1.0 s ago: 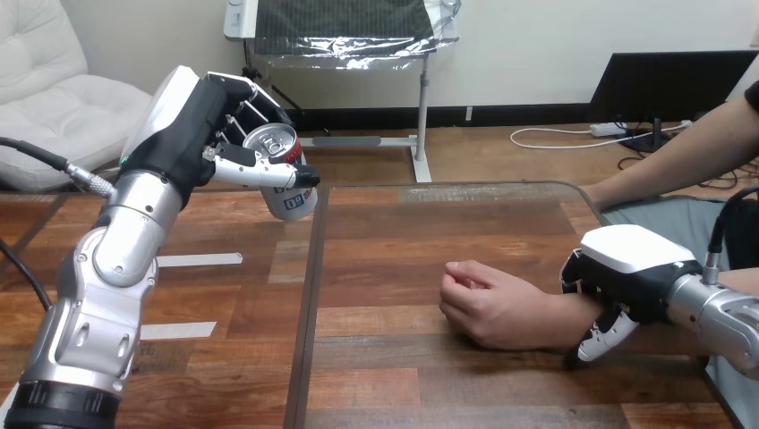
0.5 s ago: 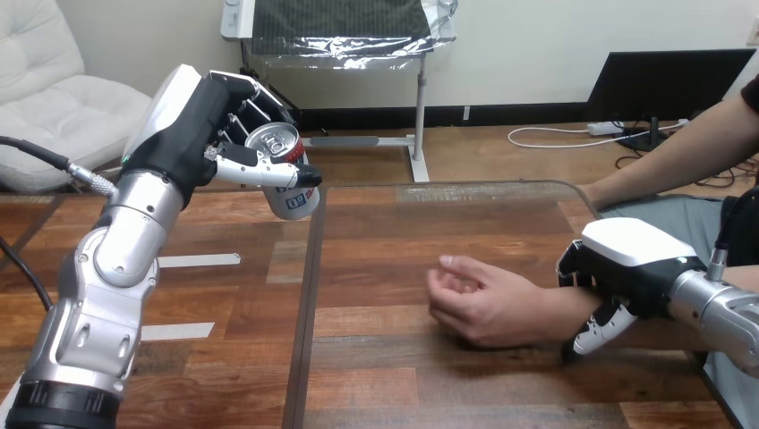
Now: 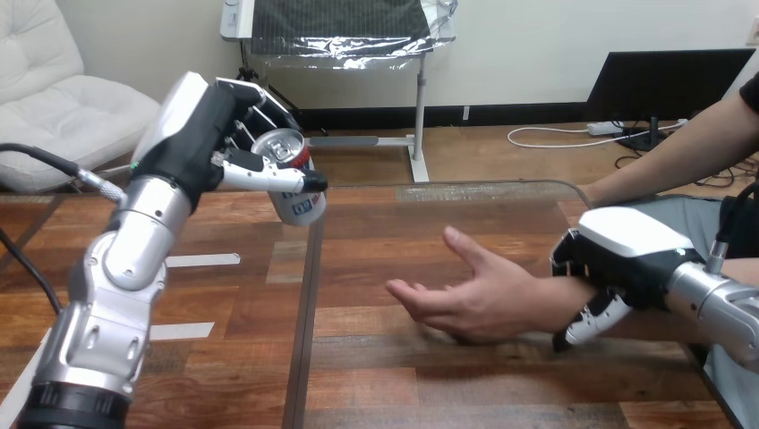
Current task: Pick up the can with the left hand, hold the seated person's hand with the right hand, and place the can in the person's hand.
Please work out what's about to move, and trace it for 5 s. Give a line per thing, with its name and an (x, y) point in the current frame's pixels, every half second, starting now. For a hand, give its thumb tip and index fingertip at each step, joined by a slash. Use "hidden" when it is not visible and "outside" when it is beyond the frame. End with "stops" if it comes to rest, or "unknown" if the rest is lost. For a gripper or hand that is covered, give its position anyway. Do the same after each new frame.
red and white drink can: (291, 177) (298, 193) (310, 212) (327, 225) (350, 227) (369, 222) (381, 216) (387, 210) (390, 207) stops
left robot hand: (326, 184)/(301, 134) (331, 197)/(307, 149) (342, 214)/(319, 171) (358, 226)/(337, 186) (381, 230)/(361, 189) (402, 226)/(380, 183) (414, 218)/(392, 173) (420, 212)/(397, 166) (424, 209)/(400, 162) (427, 207)/(403, 160) (429, 206)/(405, 158)
right robot hand: (556, 346)/(556, 277) (542, 328)/(547, 261) (530, 318)/(536, 251) (518, 309)/(526, 244) (505, 301)/(516, 237) (494, 289)/(506, 227) (489, 282)/(504, 221) (490, 280)/(506, 220) stops
person's hand: (447, 231)/(388, 284) (441, 205)/(366, 275) (430, 192)/(356, 268) (417, 184)/(346, 267) (405, 176)/(334, 263) (397, 163)/(334, 242) (395, 157)/(349, 225) (402, 152)/(355, 217) (407, 150)/(358, 214) (410, 149)/(361, 212) (412, 148)/(362, 210)

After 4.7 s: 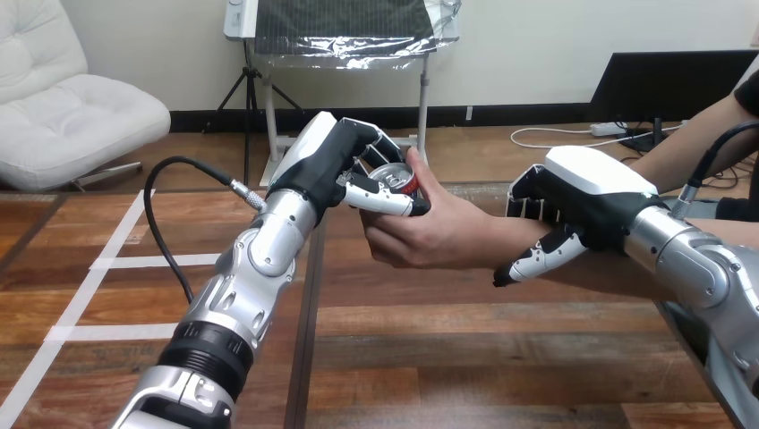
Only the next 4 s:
left robot hand: (428, 206)/(404, 159) (429, 205)/(405, 158) (427, 210)/(410, 160) (426, 217)/(414, 159) (432, 206)/(399, 139) (441, 183)/(402, 137) (436, 167)/(403, 142) (415, 155)/(393, 143) (383, 146)/(375, 141)
right robot hand: (495, 280)/(509, 219) (496, 279)/(510, 218) (489, 279)/(505, 222) (478, 282)/(499, 230) (470, 274)/(496, 230) (468, 271)/(491, 221) (464, 279)/(477, 197) (463, 282)/(468, 188) (464, 282)/(461, 190)
person's hand: (412, 148)/(362, 211) (412, 147)/(363, 210) (415, 150)/(364, 212) (420, 156)/(365, 215) (420, 154)/(364, 211) (416, 153)/(359, 207) (416, 165)/(358, 206) (415, 171)/(358, 203) (414, 174)/(361, 199)

